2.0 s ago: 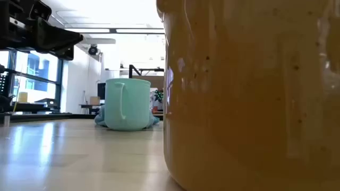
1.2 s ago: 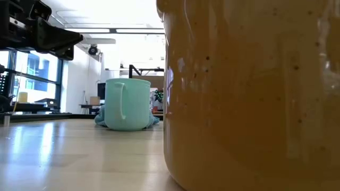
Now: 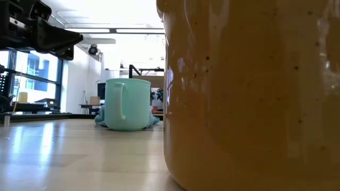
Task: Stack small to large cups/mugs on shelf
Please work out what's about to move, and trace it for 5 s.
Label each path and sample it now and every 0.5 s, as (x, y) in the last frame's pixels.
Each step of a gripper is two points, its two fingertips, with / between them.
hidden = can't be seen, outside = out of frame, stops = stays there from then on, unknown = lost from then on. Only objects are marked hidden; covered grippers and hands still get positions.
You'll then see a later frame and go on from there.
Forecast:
left gripper: (82, 36)/(83, 39) (82, 36)/(83, 39) (82, 35)/(83, 39) (80, 19)/(82, 24) (81, 17)/(84, 23) (83, 19)/(86, 24) (86, 27)/(88, 32) (83, 26)/(85, 31) (81, 23)/(83, 28) (82, 21)/(84, 27) (83, 19)/(85, 25)

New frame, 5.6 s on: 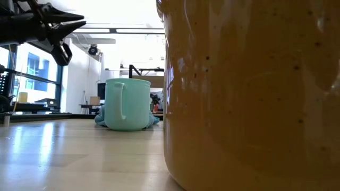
left gripper: (84, 17)/(86, 22) (84, 22)/(86, 28) (83, 28)/(86, 34) (83, 39)/(84, 44) (80, 48)/(83, 53) (81, 53)/(83, 58) (82, 66)/(83, 71) stops
right gripper: outside outside outside outside outside outside (129, 53)/(132, 62) (129, 71)/(131, 79) (130, 81)/(134, 87) (130, 84)/(134, 90) (130, 84)/(133, 89)

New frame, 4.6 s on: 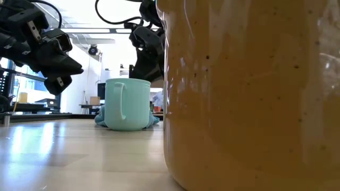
mint green mug: (127, 105) (125, 104) (124, 103) (133, 70) (147, 51) (154, 52) (156, 57) (157, 62) stops
left gripper: (82, 66)/(83, 71) (82, 66)/(83, 71) (83, 67)/(84, 72) (83, 67)/(84, 72) (83, 67)/(84, 72) (84, 68)/(85, 73) (86, 69)/(87, 74) (88, 70)/(89, 74) stops
right gripper: (130, 84)/(134, 90) (130, 84)/(133, 89) (130, 85)/(132, 87) (137, 53)/(138, 55) (150, 38)/(151, 40) (157, 42)/(158, 43) (158, 48)/(160, 49) (159, 54)/(161, 55) stops

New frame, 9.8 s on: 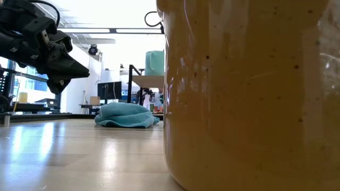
left gripper: (89, 71)/(89, 75) (88, 70)/(89, 75) (88, 70)/(89, 75) (88, 70)/(89, 75) (88, 70)/(89, 75) (88, 70)/(89, 75) (88, 70)/(89, 75) (88, 70)/(89, 74) (87, 67)/(87, 72) (81, 38)/(84, 44) (79, 10)/(83, 16)
right gripper: (161, 57)/(163, 58) (160, 56)/(162, 57) (160, 56)/(161, 57) (159, 55)/(162, 57) (159, 54)/(164, 58) (158, 53)/(165, 58) (158, 50)/(166, 56) (159, 46)/(169, 51) outside outside outside

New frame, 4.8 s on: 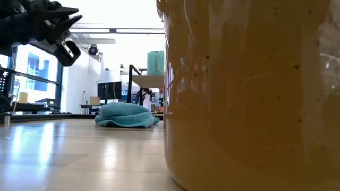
left gripper: (79, 10)/(82, 16) (80, 10)/(83, 15) (73, 0)/(79, 0) (70, 0)/(75, 0) outside outside outside outside outside outside outside

